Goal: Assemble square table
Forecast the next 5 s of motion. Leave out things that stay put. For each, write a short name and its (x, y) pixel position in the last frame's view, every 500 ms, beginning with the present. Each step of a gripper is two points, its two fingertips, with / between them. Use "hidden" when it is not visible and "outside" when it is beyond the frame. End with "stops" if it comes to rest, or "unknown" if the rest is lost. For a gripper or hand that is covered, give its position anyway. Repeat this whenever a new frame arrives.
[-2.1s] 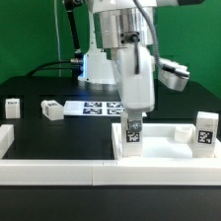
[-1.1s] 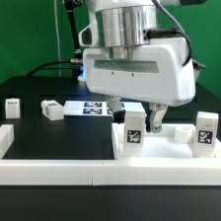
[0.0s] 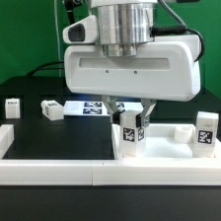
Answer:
gripper: (120, 124)/(138, 126) (123, 123)/(132, 128) (127, 122)/(126, 128) (128, 121)/(124, 129) (137, 111)/(131, 124) (153, 95)/(151, 105) (155, 95)/(155, 105) (150, 103)/(152, 114) (157, 111)/(161, 121) (157, 115)/(161, 125) (142, 120)/(148, 131)

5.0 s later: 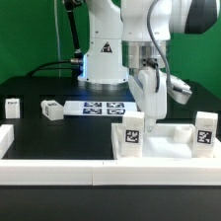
white square tabletop: (163, 148) (163, 148) (163, 148) (163, 148) (159, 146) (151, 144) (143, 141) (137, 137) (137, 134) (141, 132) (138, 131)
white table leg: (133, 136) (133, 136) (133, 136) (133, 136) (134, 135) (135, 134) (139, 133) (156, 129) (171, 124) (183, 118) (186, 116)
white table leg: (205, 136) (205, 136) (205, 136) (205, 136) (201, 133) (195, 128) (188, 122) (177, 114) (165, 108) (152, 105) (141, 104)
gripper: (142, 120)/(148, 131) (150, 128)/(159, 140) (154, 133)/(155, 135) (154, 133)/(154, 134) (154, 133)/(154, 134) (138, 131)/(139, 131) (120, 130)/(122, 131) (98, 129)/(101, 130) (95, 130)/(98, 130) (94, 134)/(98, 134) (107, 138)/(109, 138)

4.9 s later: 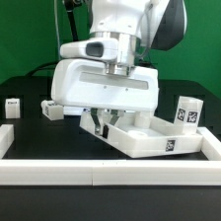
white square tabletop: (139, 131) (132, 132) (137, 137) (149, 139) (157, 137) (162, 137) (165, 138) (163, 139) (161, 141) (161, 143) (162, 146)
white table leg: (187, 117) (179, 114) (173, 113) (176, 113) (179, 112) (182, 112) (183, 112) (183, 112) (184, 113) (184, 114) (184, 116)
white table leg: (145, 104) (125, 105) (114, 109) (116, 111) (120, 110) (124, 110) (125, 110) (125, 110) (125, 111) (125, 112) (125, 114)
gripper: (104, 136)/(107, 136) (108, 140)/(110, 140) (143, 152)/(144, 151) (143, 151)/(143, 151) (162, 144)/(161, 145) (160, 143)/(159, 144) (171, 148)/(170, 148) (166, 149)/(165, 149) (162, 153)/(161, 153) (165, 155)/(164, 154) (166, 156)/(162, 152)

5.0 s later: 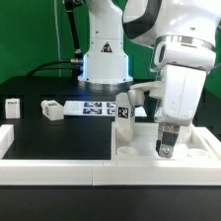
gripper: (166, 156)/(162, 152) (166, 156)/(162, 152) (144, 107)/(144, 108) (124, 81)/(138, 87) (100, 68)/(128, 74) (64, 78)/(98, 79) (59, 81)/(92, 81) (54, 96)/(82, 91) (52, 102)/(79, 96) (48, 104)/(74, 98) (41, 104)/(68, 100)

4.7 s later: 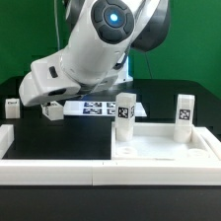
white table leg: (52, 110) (52, 110) (52, 110) (52, 110) (51, 110) (51, 110) (55, 83) (59, 81) (69, 65) (99, 62) (133, 66)
gripper: (47, 104)/(74, 98) (41, 104)/(68, 101) (40, 105)/(67, 103) (38, 111)/(64, 110) (45, 111)/(57, 110) (45, 111)/(57, 110) (50, 77)/(63, 77) (49, 82)/(63, 81) (63, 55)/(79, 55) (68, 63)/(85, 64) (132, 43)/(151, 44)

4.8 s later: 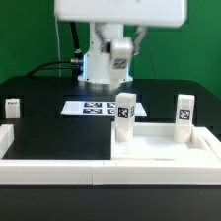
white table leg: (120, 63) (152, 70) (183, 77) (201, 82) (199, 88) (199, 101) (200, 108) (202, 118) (204, 128) (204, 133) (205, 135)
gripper: (113, 52)/(131, 52) (129, 45)/(149, 47) (154, 64)/(173, 65) (189, 70)/(209, 70) (184, 79)/(203, 80) (191, 96)/(209, 96) (190, 96)/(208, 96) (194, 106)/(212, 106) (196, 115)/(214, 115) (196, 122)/(213, 122) (196, 123)/(214, 123)

